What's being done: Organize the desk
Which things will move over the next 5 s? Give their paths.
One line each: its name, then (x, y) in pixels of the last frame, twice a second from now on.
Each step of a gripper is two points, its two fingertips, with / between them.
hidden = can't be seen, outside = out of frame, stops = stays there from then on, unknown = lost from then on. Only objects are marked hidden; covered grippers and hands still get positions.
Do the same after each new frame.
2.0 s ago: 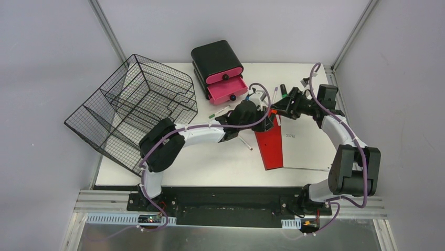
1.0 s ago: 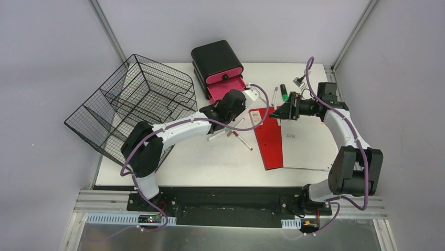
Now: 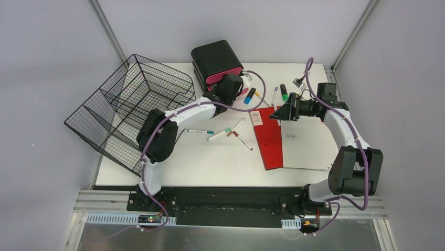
robot's left gripper: (217, 84)/(221, 90) (215, 83)/(225, 93) (217, 93)/(234, 105) (214, 102)/(231, 114) (201, 104)/(219, 117) (196, 107)/(214, 121) stops
robot's right gripper: (269, 116)/(273, 116) (270, 116)/(274, 115) (271, 117)/(277, 116) (275, 119)/(285, 115) (283, 104)/(297, 102) (283, 96)/(298, 95) (282, 95)/(291, 93) (281, 97)/(289, 95) (284, 97)/(289, 96) (285, 99)/(288, 98) (282, 95)/(285, 95)

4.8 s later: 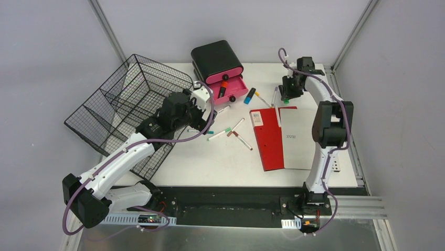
green-capped black highlighter: (284, 95) (274, 97) (271, 101) (268, 102) (266, 104) (264, 107) (262, 109) (261, 111) (259, 112) (251, 109) (242, 104)
robot's left gripper: (196, 106)/(213, 120) (202, 109)/(218, 123) (220, 107)/(233, 119) (243, 105)/(254, 106) (249, 103)/(263, 98) (250, 103)/(263, 97) (259, 102)/(266, 99) (262, 103)/(264, 102) (260, 104)/(263, 103) (256, 101)/(258, 102) (238, 90)/(241, 91)
robot's right gripper: (284, 99)/(287, 98) (274, 103)/(277, 102) (272, 107)/(272, 107) (268, 108)/(268, 107) (265, 111)/(266, 110) (264, 113)/(264, 113) (262, 116)/(263, 115) (262, 117)/(263, 116) stops

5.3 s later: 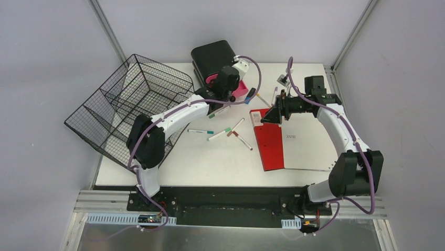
robot's left gripper: (225, 82)/(227, 83) (226, 76)/(227, 78) (223, 72)/(227, 75) (222, 74)/(228, 78) (223, 85)/(234, 90) (216, 91)/(229, 93) (212, 100)/(224, 104) stops
robot's right gripper: (261, 120)/(265, 115) (261, 120)/(265, 115) (261, 121)/(265, 116) (261, 121)/(266, 116) (262, 121)/(266, 115) (264, 120)/(269, 115) (263, 111)/(272, 108) (256, 86)/(268, 87) (252, 85)/(258, 87) (249, 88)/(255, 90) (249, 91)/(256, 93)

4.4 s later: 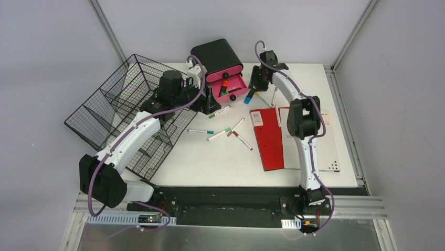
blue-capped black highlighter: (250, 96) (252, 96) (254, 97) (257, 98) (257, 98) (257, 98) (263, 98) (267, 99) (270, 100) stops
robot's left gripper: (209, 100)/(221, 106) (209, 100)/(221, 105) (209, 100)/(221, 105) (209, 100)/(221, 106) (209, 100)/(221, 106) (210, 100)/(222, 106) (213, 103)/(224, 109) (222, 105)/(231, 113) (245, 115)/(255, 121) (260, 111)/(275, 110) (260, 107)/(276, 104)
robot's right gripper: (249, 88)/(256, 90) (249, 90)/(256, 92) (252, 92)/(259, 93) (255, 93)/(260, 93) (256, 95)/(259, 94) (255, 96)/(258, 96) (262, 90)/(265, 92) (271, 99)/(273, 101) (274, 94)/(275, 95) stops

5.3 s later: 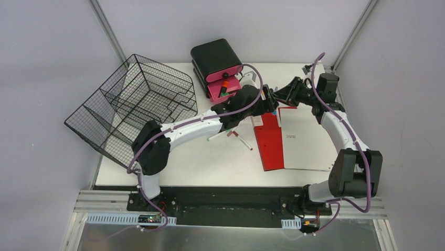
robot's left gripper: (263, 106)/(278, 104) (267, 105)/(275, 104) (269, 106)/(272, 106) (260, 112)/(263, 112) (240, 103)/(243, 104) (226, 94)/(229, 95) (227, 87)/(229, 89) (221, 81)/(225, 85) (218, 77)/(228, 87) (223, 82)/(237, 93) (230, 98)/(244, 107)
robot's right gripper: (270, 95)/(272, 96) (269, 95)/(271, 97) (266, 97)/(268, 98) (262, 101)/(266, 102) (261, 107)/(264, 106) stops

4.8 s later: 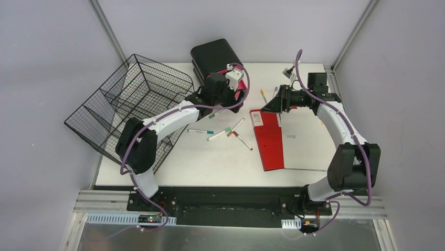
pink drawer with black knob: (228, 89) (228, 89) (228, 89) (228, 89) (228, 89) (227, 87) (225, 82) (223, 79) stops
robot's left gripper: (229, 94)/(242, 103) (234, 102)/(248, 109) (232, 108)/(249, 111) (232, 104)/(247, 111) (239, 107)/(243, 110) (232, 103)/(234, 105) (224, 91)/(231, 102) (217, 83)/(230, 97) (220, 91)/(234, 103) (223, 98)/(239, 105) (220, 98)/(232, 99)

